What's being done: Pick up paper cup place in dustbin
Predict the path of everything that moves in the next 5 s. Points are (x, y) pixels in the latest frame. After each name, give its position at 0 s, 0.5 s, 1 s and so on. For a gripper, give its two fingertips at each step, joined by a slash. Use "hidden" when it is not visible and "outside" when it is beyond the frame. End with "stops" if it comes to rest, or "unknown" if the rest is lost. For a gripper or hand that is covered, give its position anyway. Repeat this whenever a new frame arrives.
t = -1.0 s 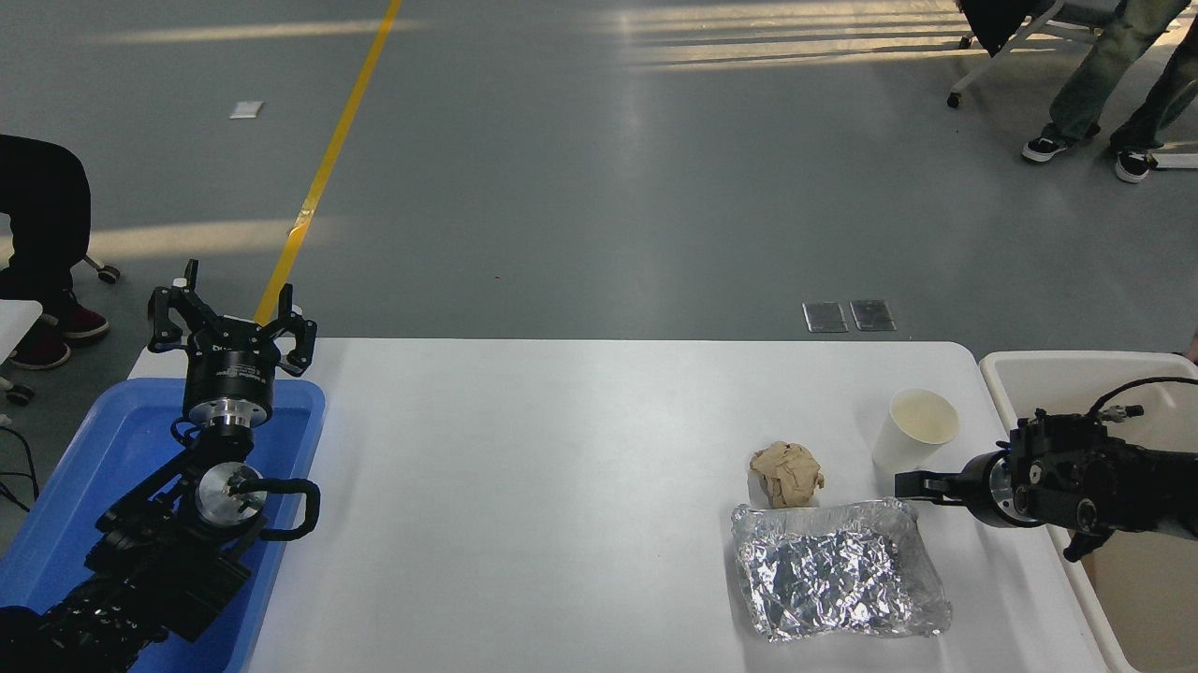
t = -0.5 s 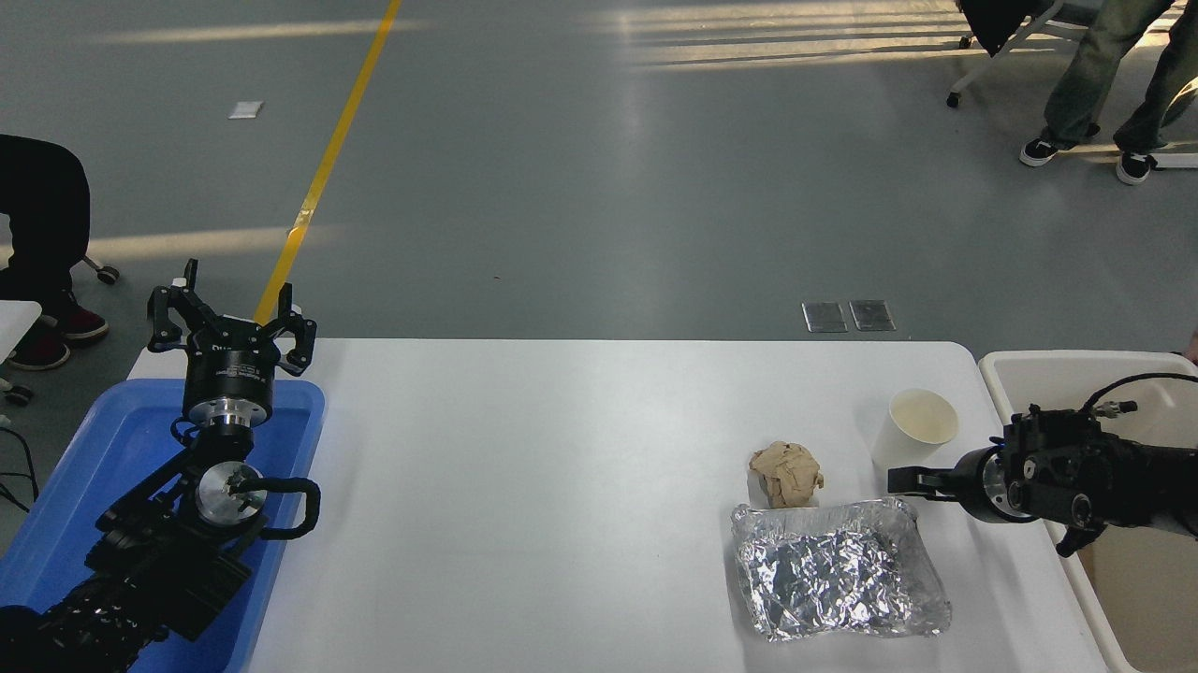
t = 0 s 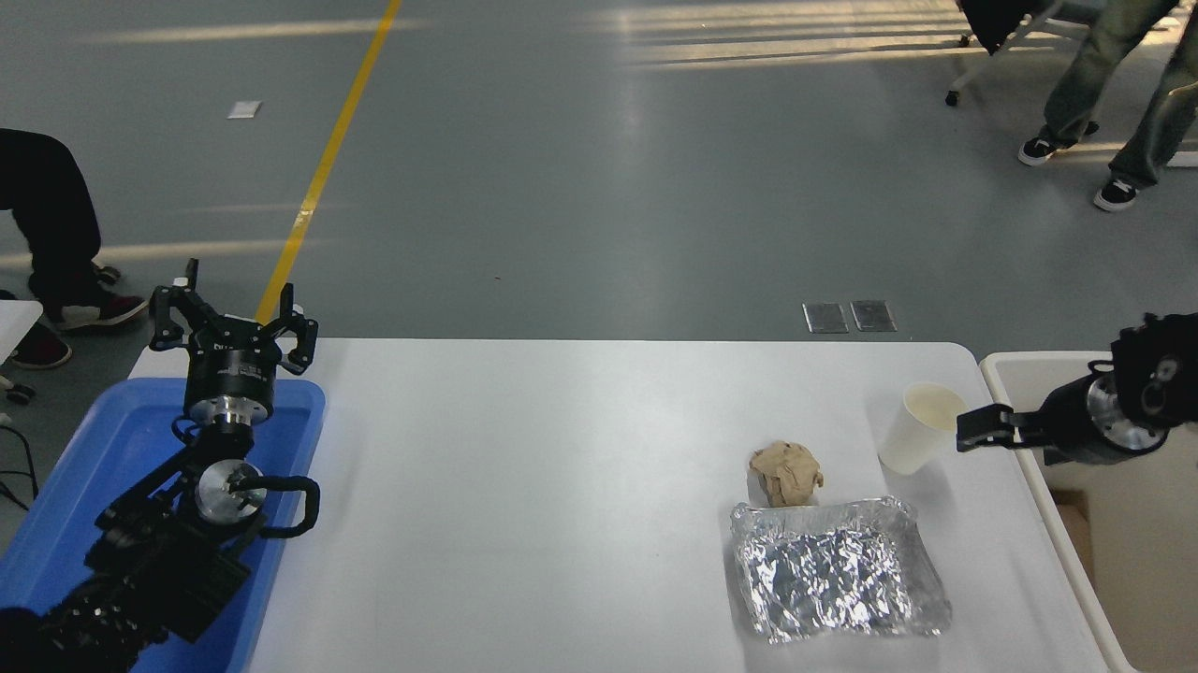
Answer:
right gripper: (958, 443)/(992, 432) (981, 369)/(1048, 358) (917, 281)/(1026, 256) (816, 245)/(917, 273) (841, 256)/(940, 295) (922, 397)/(1027, 379) (932, 404)/(1024, 383) (892, 391)/(970, 394) (913, 408)/(966, 412) (913, 420)/(954, 425) (922, 430)/(938, 438)

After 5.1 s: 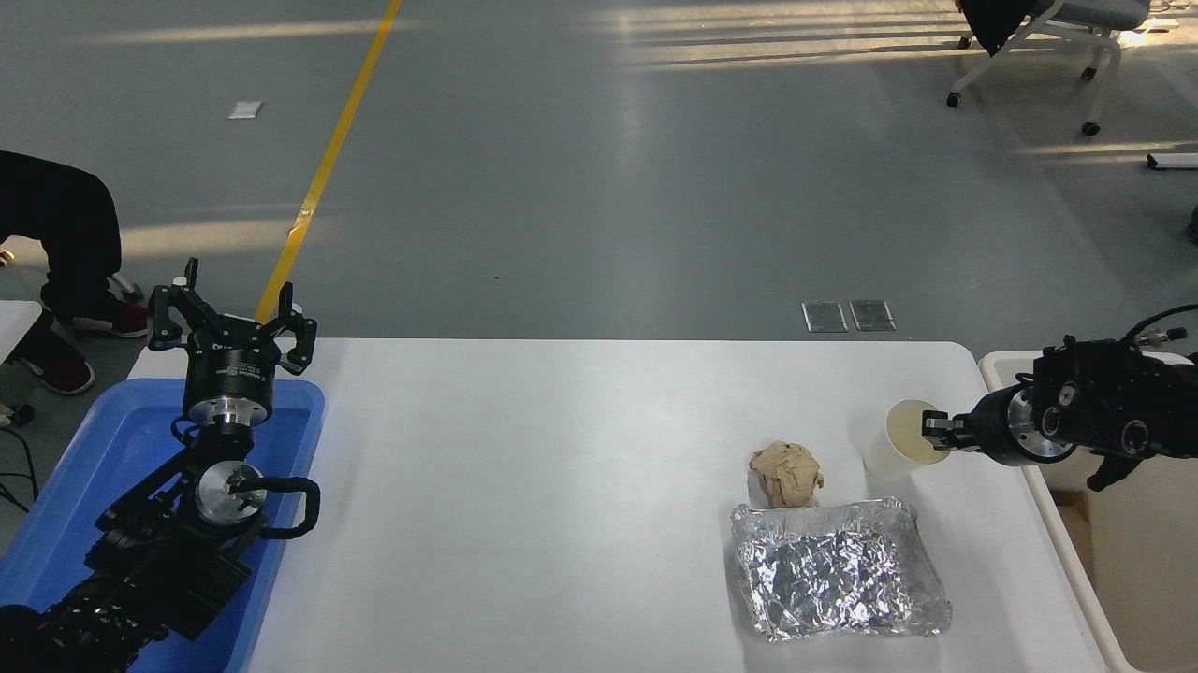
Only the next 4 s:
white paper cup: (908, 437) (943, 384) (1028, 233) (1102, 234) (1193, 294) (1182, 402) (1143, 490) (1121, 514) hidden
right gripper: (925, 432)/(934, 441) (960, 371)/(971, 386) (1065, 209)/(1070, 230) (1088, 200)/(1088, 217) outside outside (1164, 474)/(1178, 495) (1134, 430)/(1165, 447) (1112, 353)/(1172, 365)

